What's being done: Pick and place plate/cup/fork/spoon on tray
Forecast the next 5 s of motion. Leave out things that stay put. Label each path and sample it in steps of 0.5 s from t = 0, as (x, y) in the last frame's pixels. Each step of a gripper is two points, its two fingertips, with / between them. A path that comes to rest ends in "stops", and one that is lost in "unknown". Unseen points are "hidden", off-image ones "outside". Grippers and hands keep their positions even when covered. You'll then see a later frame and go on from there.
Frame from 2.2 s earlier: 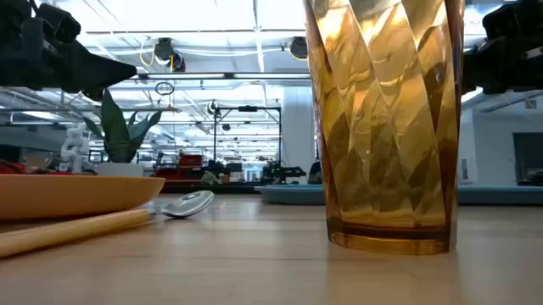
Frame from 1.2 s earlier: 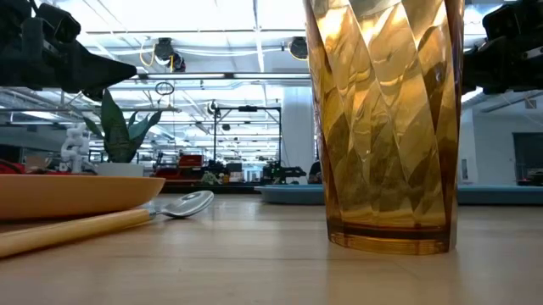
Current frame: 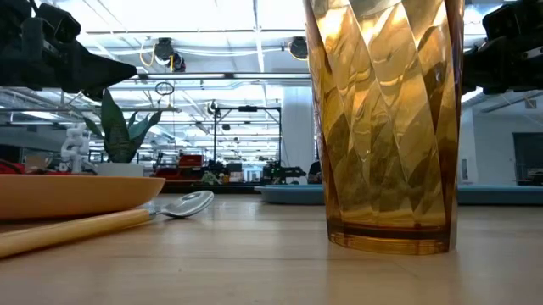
robot's left gripper: (137, 70)/(136, 69) (137, 70)/(136, 69) (137, 70)/(136, 69) (134, 45)/(134, 43) outside outside outside outside outside outside outside
robot's right gripper: (436, 74)/(436, 74) (436, 74)/(436, 74) (436, 74)/(436, 74) (436, 74)/(436, 74) (435, 71)/(435, 71) (434, 57)/(434, 57) (430, 74)/(430, 74) (429, 90)/(428, 90) stops

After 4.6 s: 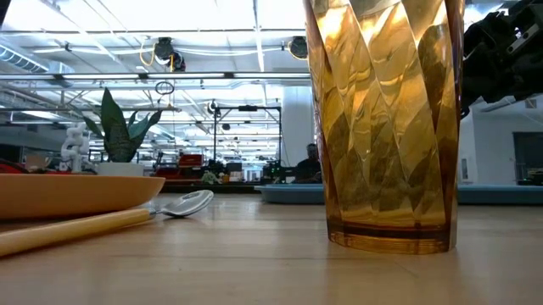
amber faceted cup: (386, 120) (380, 119) (366, 101) (342, 64) (320, 45) (308, 60) (301, 98) (294, 133) (290, 150) (292, 158) (293, 158)
robot's left gripper: outside outside outside outside outside (294, 25)/(294, 25) (295, 63)/(295, 63) (291, 112)/(291, 112) (287, 123)/(286, 123) (293, 134)/(292, 136) (290, 133)/(290, 135)
robot's right gripper: (428, 89)/(428, 89) (428, 89)/(428, 89) (429, 90)/(429, 90) (417, 75)/(417, 75) (399, 52)/(399, 52) (369, 29)/(369, 29) (372, 34)/(372, 34) (374, 45)/(374, 45) stops

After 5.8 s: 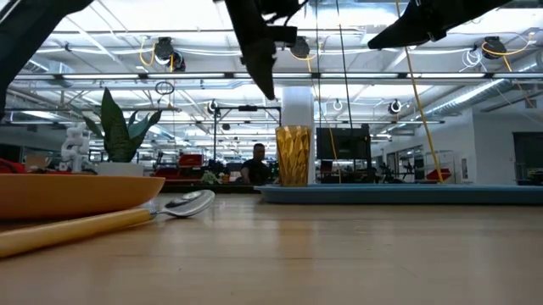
orange plate: (61, 196) (61, 196) (61, 196) (61, 196) (63, 196) (70, 196) (77, 196) (85, 195) (111, 181) (190, 129) (230, 124)
spoon with yellow handle: (100, 224) (100, 224) (100, 224) (100, 224) (100, 224) (100, 224) (100, 224) (100, 223) (108, 222) (134, 222) (134, 222)
robot's left gripper: (273, 99)/(274, 99) (221, 105)/(219, 103) (150, 141)/(139, 146) (125, 131)/(120, 134) (81, 162)/(75, 172) (75, 194)/(66, 208) (86, 167)/(74, 177) (78, 173)/(61, 183) (68, 193)/(67, 193) (150, 113)/(149, 114) (194, 110)/(193, 110)
robot's right gripper: (373, 42)/(373, 42) (373, 41)/(373, 41) (363, 41)/(363, 41) (332, 4)/(332, 4) outside outside outside outside outside (303, 40)/(303, 40) (315, 80)/(312, 83)

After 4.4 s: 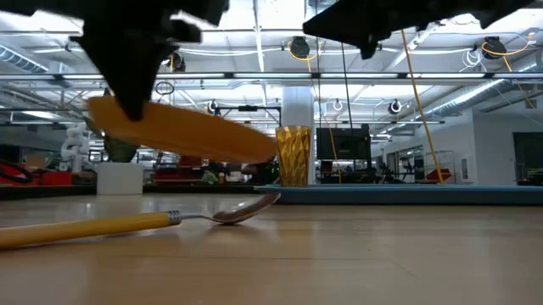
orange plate: (182, 130) (222, 125) (253, 127) (274, 130) (294, 142) (350, 153) (355, 150) (358, 170) (356, 175) (355, 179) (354, 183)
robot's left gripper: (138, 122)/(136, 122) (186, 107)/(186, 107) (217, 117)/(216, 117) (235, 118)/(233, 119) (258, 117)/(253, 122) (242, 103)/(237, 111) (226, 95)/(224, 100) (223, 97)/(221, 102) (224, 98)/(223, 101) (231, 93)/(229, 96) (222, 74)/(216, 73)
robot's right gripper: (310, 32)/(310, 32) (310, 74)/(309, 78) (314, 115)/(311, 113) (314, 122)/(314, 122) (317, 123)/(317, 123) (360, 131)/(360, 131) (358, 136)/(358, 136) (356, 161)/(356, 160) (354, 161)/(354, 161) (347, 153)/(351, 151) (375, 69)/(380, 80)

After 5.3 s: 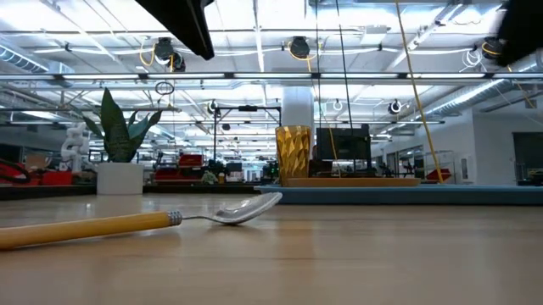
fork with red handle: hidden hidden hidden hidden hidden (538, 150) (504, 102) (477, 134) (450, 162) (432, 175) hidden
robot's left gripper: (213, 59)/(205, 55) (209, 53)/(199, 48) (213, 51)/(203, 46) (224, 44)/(215, 39) (225, 44)/(216, 39) (230, 50)/(222, 45) (235, 56)/(229, 53) (240, 62)/(236, 59) (261, 58)/(261, 55) (264, 63)/(264, 60) (267, 61)/(268, 59)
robot's right gripper: (474, 31)/(478, 53) outside outside outside outside outside (501, 97)/(503, 97) (470, 132)/(472, 132) (435, 147)/(437, 147) (424, 167)/(425, 167) (419, 180)/(421, 180)

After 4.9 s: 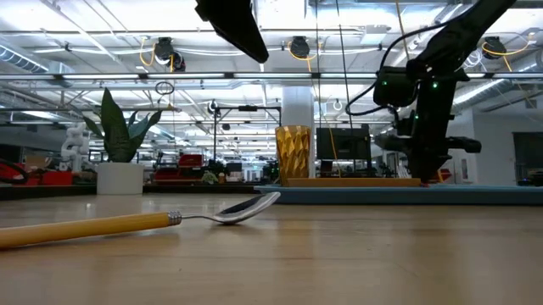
spoon with yellow handle: (134, 222) (134, 222) (134, 222) (134, 222) (134, 222) (134, 222) (144, 226) (196, 249) (206, 253) stops
robot's left gripper: (267, 61)/(268, 58) (267, 61)/(268, 59) (268, 60)/(269, 57) (266, 48)/(263, 45) (180, 132)/(143, 145) (135, 170)/(83, 193) (144, 194)/(94, 220) (248, 184)/(208, 217) (251, 186)/(218, 216) (243, 109)/(215, 122) (231, 158)/(169, 204)
robot's right gripper: (419, 178)/(421, 178) (419, 182)/(425, 182) (417, 165)/(424, 165) (388, 109)/(394, 113) (376, 106)/(380, 115) (372, 59)/(374, 70) (385, 7)/(385, 21) outside/(389, 2) outside (293, 2)/(303, 18) (302, 13)/(312, 30)

